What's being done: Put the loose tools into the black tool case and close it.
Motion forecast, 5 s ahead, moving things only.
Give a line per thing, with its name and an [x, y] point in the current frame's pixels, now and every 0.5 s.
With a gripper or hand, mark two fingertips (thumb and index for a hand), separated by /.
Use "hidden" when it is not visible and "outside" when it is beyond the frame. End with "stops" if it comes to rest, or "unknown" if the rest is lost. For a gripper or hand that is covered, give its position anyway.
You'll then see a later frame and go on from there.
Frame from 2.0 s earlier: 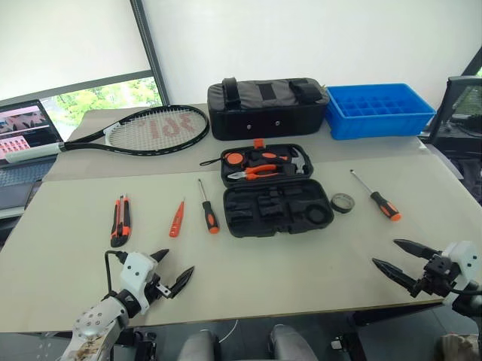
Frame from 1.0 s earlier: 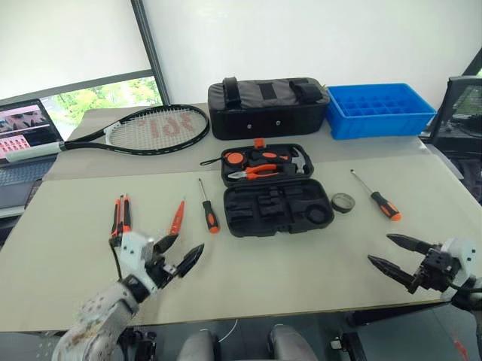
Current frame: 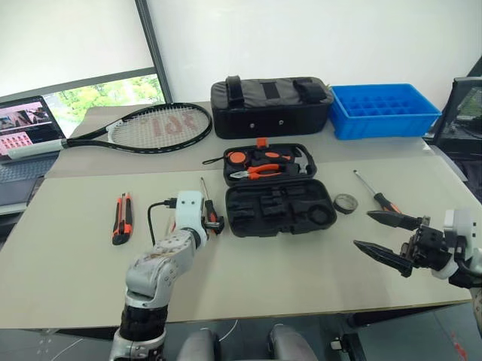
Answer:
black and orange screwdriver: [210, 209] [209, 208] [223, 190] [253, 168] [268, 181] [267, 190] [265, 191] [265, 191] [266, 192] stops
black and orange screwdriver: [382, 200] [385, 202] [388, 203] [389, 203] [391, 204] stops
black and orange utility knife: [123, 220] [126, 218] [128, 217] [128, 216] stops
roll of black tape: [346, 204] [348, 205] [351, 206] [352, 207] stops
left gripper: [191, 214]/[221, 217] [201, 207]/[214, 208] [221, 185]/[227, 187] [252, 165]/[256, 171] [264, 178]/[265, 185] [263, 187]/[265, 193] [263, 187]/[264, 195] [266, 181]/[268, 190] [277, 166]/[279, 174] [270, 181]/[273, 186] [271, 187]/[273, 192]
right gripper: [367, 213]/[353, 241] [370, 211]/[356, 241] [375, 210]/[360, 240] [385, 210]/[368, 238] [397, 216]/[377, 242] [400, 217]/[379, 242] [401, 215]/[380, 241] [400, 215]/[379, 241] [400, 216]/[377, 241] [403, 218]/[380, 243] [404, 218]/[380, 242]

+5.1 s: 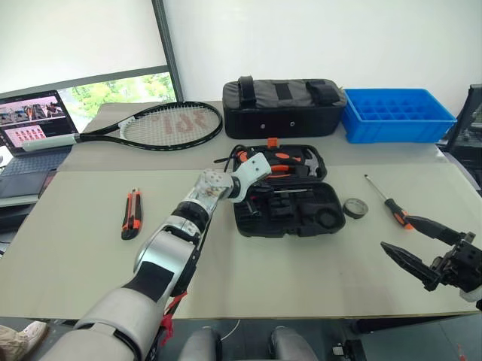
black and orange screwdriver: [269, 193] [266, 192] [264, 192] [264, 192] [263, 192] [260, 191] stops
black and orange screwdriver: [392, 205] [389, 204] [386, 202] [385, 202] [379, 201] [340, 189] [307, 191] [297, 195] stops
black and orange utility knife: [132, 214] [128, 216] [126, 217] [127, 217] [127, 217] [123, 219] hidden hidden hidden hidden hidden
roll of black tape: [355, 208] [352, 207] [349, 205] [349, 205] [349, 205] [346, 203] [343, 202] [343, 202] [343, 203] hidden hidden
left gripper: [271, 188]/[273, 193] [260, 172]/[265, 182] [243, 164]/[251, 183] [226, 177]/[236, 209] [222, 185]/[229, 219] [206, 188]/[216, 220] [188, 193]/[204, 223] [181, 193]/[199, 223] [181, 190]/[200, 221] stops
right gripper: [404, 217]/[380, 242] [409, 215]/[384, 236] [412, 209]/[385, 225] [402, 204]/[381, 213] [391, 205]/[381, 212] [349, 189]/[344, 198] [316, 185]/[316, 197] [309, 182]/[311, 202] [304, 165]/[299, 190] [299, 165]/[291, 186] [295, 177]/[290, 191]
human hand: outside outside outside [9, 189]/[19, 189] [8, 189]/[19, 189] [5, 190]/[14, 192] [1, 193]/[8, 194] [1, 188]/[8, 189] [5, 187]/[14, 187] stops

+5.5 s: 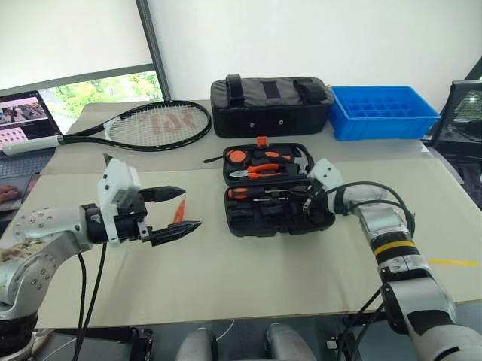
black and orange screwdriver: [260, 192] [261, 192] [262, 191] [263, 191] [265, 192] [265, 192] [266, 192] stops
black and orange screwdriver: [294, 198] [295, 197] [296, 197] [297, 197] [299, 198] [299, 198] [301, 198] [304, 199] stops
orange voltage tester pen: [178, 216] [179, 215] [181, 215] [180, 214] [172, 212] [174, 207] [211, 180] [257, 198] [265, 202] [265, 205] [264, 206]
left gripper: [186, 191]/[202, 223] [176, 202]/[196, 223] [167, 210]/[193, 220] [161, 216]/[188, 218] [166, 215]/[176, 216] [167, 210]/[178, 211] [204, 181]/[210, 187] [249, 192]/[252, 204] [257, 196]/[259, 207] [265, 194]/[267, 205] [275, 187]/[278, 198]
right gripper: [290, 190]/[288, 196] [305, 189]/[300, 202] [322, 190]/[316, 212] [336, 190]/[327, 219] [336, 187]/[326, 218] [336, 193]/[326, 223] [344, 193]/[334, 224] [358, 193]/[347, 225] [364, 195]/[352, 228] stops
human hand: [6, 187]/[16, 187] [17, 176]/[28, 176] [31, 164]/[44, 163] [43, 154]/[58, 153] [47, 153]/[62, 153] [47, 150]/[63, 149] outside outside outside outside outside

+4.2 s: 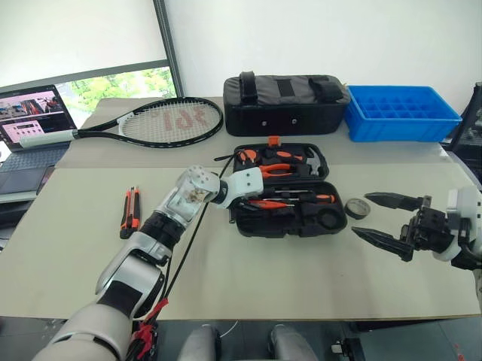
left gripper: [258, 199]/[260, 209] [269, 191]/[271, 202] [283, 175]/[285, 184] [269, 203]/[270, 209] [272, 199]/[271, 205] [273, 199]/[271, 205] [264, 188]/[264, 195] [184, 174]/[207, 179] [113, 193]/[149, 195] [105, 212]/[136, 213] [118, 215]/[137, 217]
right gripper: [364, 196]/[352, 229] [366, 196]/[353, 229] [367, 196]/[354, 229] [368, 201]/[355, 233] [369, 202]/[355, 235] [370, 204]/[355, 236] [371, 203]/[356, 235] [356, 195]/[344, 227] [340, 186]/[332, 219] [336, 185]/[330, 219] [338, 188]/[333, 223]

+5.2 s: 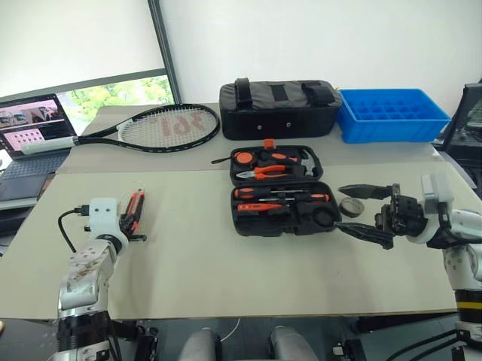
black and orange utility knife: [133, 214] [130, 213] [130, 211] [133, 213] [197, 172] [264, 208] [279, 220] stops
roll of black tape: [351, 207] [349, 206] [352, 208] [349, 206] [360, 211] stops
left gripper: [123, 215]/[136, 218] [121, 213]/[135, 216] [118, 213]/[140, 212] [125, 216]/[142, 216] [188, 169]/[203, 182] [251, 201]/[254, 219] [267, 212]/[267, 229] [275, 206]/[275, 222] [289, 191]/[288, 203] [294, 200]/[293, 206] [291, 208]/[290, 214]
right gripper: [338, 189]/[334, 223] [339, 188]/[334, 223] [343, 187]/[338, 221] [346, 188]/[340, 222] [349, 192]/[342, 225] [365, 203]/[353, 237] [374, 210]/[359, 242] [374, 209]/[359, 241] [375, 207]/[359, 240] [375, 206]/[359, 238] [376, 204]/[359, 236]

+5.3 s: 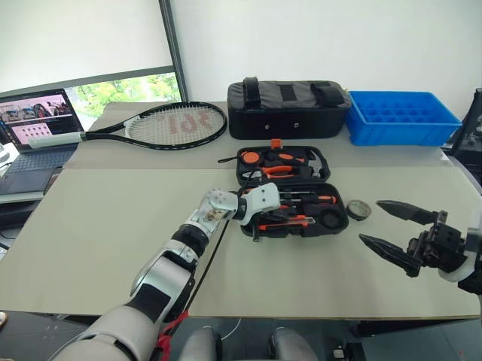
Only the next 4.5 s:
roll of black tape: [359, 210] [356, 208] [354, 207] [353, 207] [344, 204] [335, 202] [325, 207] [324, 209] stops
left gripper: [290, 214]/[288, 220] [294, 206]/[293, 212] [258, 177]/[266, 208] [224, 196]/[232, 233] [228, 197]/[235, 235] [233, 198]/[239, 237] [235, 197]/[241, 238] [233, 197]/[239, 238] stops
right gripper: [376, 202]/[359, 235] [373, 203]/[355, 233] [376, 205]/[362, 232] [360, 198]/[353, 225] [350, 199]/[345, 219] [340, 200]/[337, 213] [328, 208]/[327, 215] [324, 205]/[324, 221] [320, 201]/[322, 228] [311, 188]/[315, 218]

